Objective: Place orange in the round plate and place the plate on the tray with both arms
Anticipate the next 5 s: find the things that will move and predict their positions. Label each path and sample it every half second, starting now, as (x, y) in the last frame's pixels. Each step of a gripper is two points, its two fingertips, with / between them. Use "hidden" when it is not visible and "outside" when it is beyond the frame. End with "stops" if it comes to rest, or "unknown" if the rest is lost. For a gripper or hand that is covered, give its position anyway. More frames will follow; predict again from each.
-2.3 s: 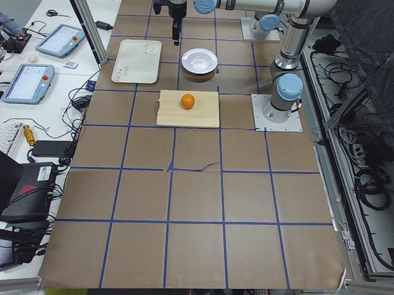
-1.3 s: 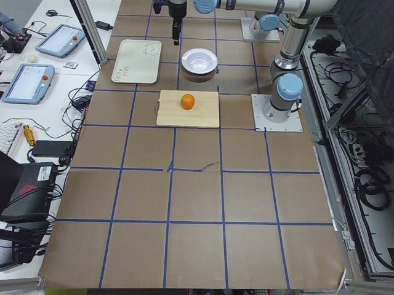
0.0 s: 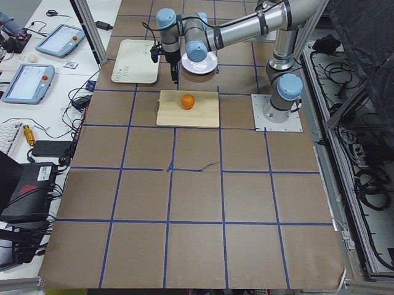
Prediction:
orange: (188, 101) (188, 101) (188, 101) (189, 86) (192, 68) (197, 63) (202, 59) stops
robot's left gripper: (177, 83)/(177, 71) (185, 102)/(185, 91) (188, 107)/(188, 96) (187, 98)/(187, 88) (195, 70)/(194, 60) (204, 61)/(202, 52) (203, 64)/(200, 53) (194, 47)/(191, 35) (188, 34)/(187, 22) (178, 40)/(179, 28) (176, 43)/(177, 32)
robot's right gripper: outside outside outside outside outside outside outside outside (191, 1)/outside (189, 24)/(190, 19) (189, 41)/(190, 39)

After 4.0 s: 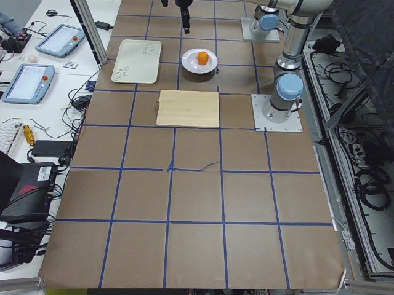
orange: (203, 58) (203, 58) (203, 58) (203, 58) (203, 58) (203, 58) (199, 58) (190, 56) (179, 52) (166, 46) (146, 44)
white round plate: (199, 61) (199, 61) (199, 61) (199, 61) (199, 61) (199, 61) (198, 60) (193, 59) (185, 55) (171, 48) (152, 48)
robot's left gripper: (188, 34)/(186, 22) (177, 41)/(178, 29) stops
robot's right gripper: (191, 3)/outside (189, 26)/(190, 22) (189, 42)/(190, 41) (189, 48)/(191, 49) (192, 52)/(193, 52) (193, 55)/(194, 55) (195, 57)/(195, 57) (193, 56)/(193, 56) (182, 51)/(182, 51) (169, 44)/(169, 44) (149, 43)/(149, 43)

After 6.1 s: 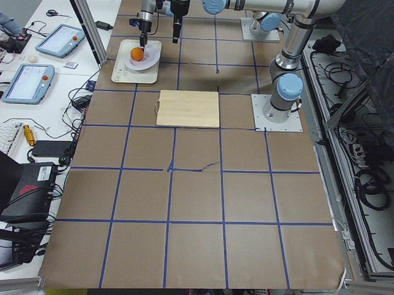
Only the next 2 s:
robot's right gripper: (143, 53)/(144, 53) (142, 51)/(144, 50) (143, 33)/(146, 31) (162, 11)/(166, 6) (185, 1)/outside

